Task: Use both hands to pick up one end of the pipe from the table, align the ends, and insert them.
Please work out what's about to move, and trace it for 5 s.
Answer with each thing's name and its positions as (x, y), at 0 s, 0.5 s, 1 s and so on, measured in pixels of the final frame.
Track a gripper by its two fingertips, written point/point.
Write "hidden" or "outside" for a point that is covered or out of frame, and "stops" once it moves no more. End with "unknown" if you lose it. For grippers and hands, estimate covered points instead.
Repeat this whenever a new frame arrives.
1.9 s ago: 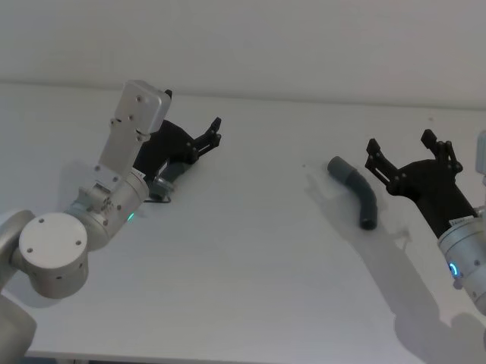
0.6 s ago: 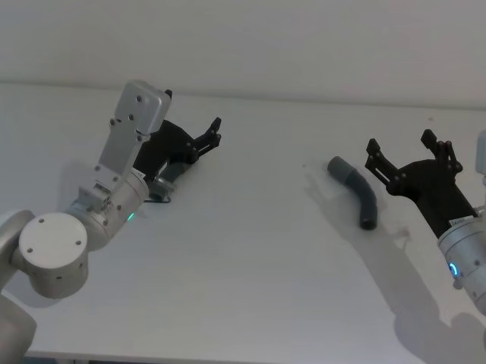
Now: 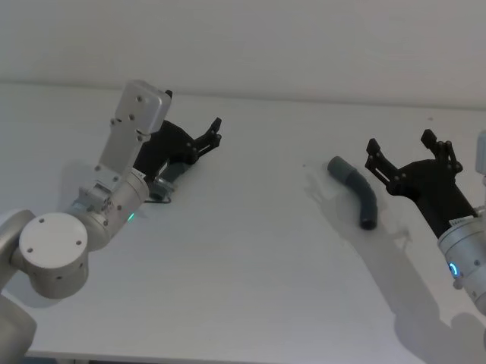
robot's left gripper: (171, 94)/(218, 122) (166, 114)/(212, 142) (141, 141)/(187, 165) (137, 143)/(181, 167) (138, 142)/(181, 166) (146, 144)/(188, 168) (155, 147)/(195, 171) (163, 150)/(202, 172) (169, 152)/(204, 172) (176, 156)/(195, 167) (177, 158)/(191, 165)

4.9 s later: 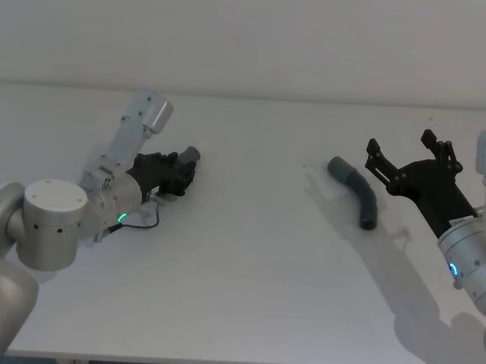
robot's right gripper: (371, 141)/(424, 131) (371, 142)/(424, 131) (352, 154)/(401, 136) (351, 161)/(398, 146) (353, 171)/(399, 163) (347, 177)/(393, 170) (342, 181)/(386, 172) (337, 186)/(381, 176) (336, 190)/(375, 180) (345, 189)/(365, 183) (351, 188)/(360, 186)

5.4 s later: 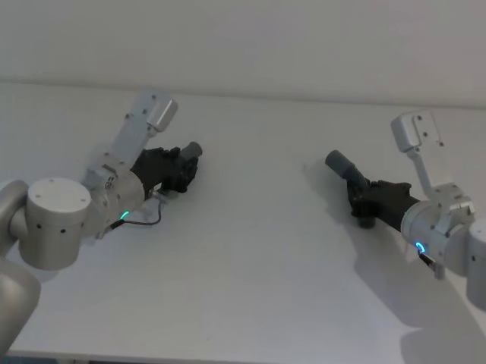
gray hose with white connector: (181, 163) (190, 139) (203, 125) (212, 135) (214, 155) (213, 163) (217, 172) (217, 184) (217, 186) (217, 189) (219, 192)
gray corrugated hose: (358, 184) (366, 163) (375, 155) (373, 168) (365, 193) (353, 211) (345, 212) (342, 212) (341, 208) (340, 202) (339, 198)
robot's left gripper: (180, 152)/(194, 160) (187, 125)/(201, 136) (207, 110)/(220, 124) (221, 120)/(231, 138) (220, 143)/(228, 163) (220, 149)/(227, 169) (226, 161)/(232, 181) (227, 174)/(232, 194) (228, 173)/(233, 193) (227, 177)/(232, 197) (228, 181)/(232, 201)
robot's right gripper: (350, 184)/(359, 181) (357, 160)/(366, 156) (366, 154)/(374, 148) (365, 169)/(372, 160) (358, 200)/(362, 189) (345, 218)/(349, 205) (337, 218)/(341, 206) (334, 219)/(337, 207) (333, 217)/(336, 205) (332, 208)/(336, 197) (331, 205)/(335, 194)

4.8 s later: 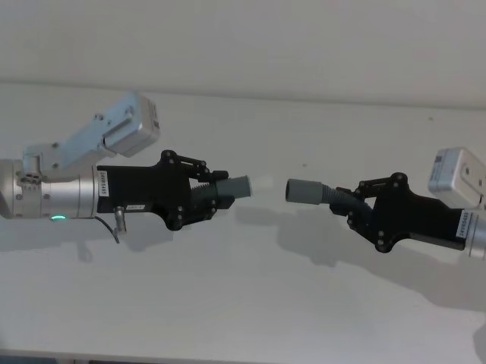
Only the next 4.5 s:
gray hose with white connector: (218, 191) (220, 195) (224, 196) (225, 196) (227, 196) (227, 196) stops
robot's left gripper: (227, 179)/(231, 199) (231, 183)/(234, 203) (234, 184)/(237, 204) (234, 185)/(237, 205) (237, 185)/(240, 204) (238, 184)/(241, 204) (239, 185)/(241, 205) stops

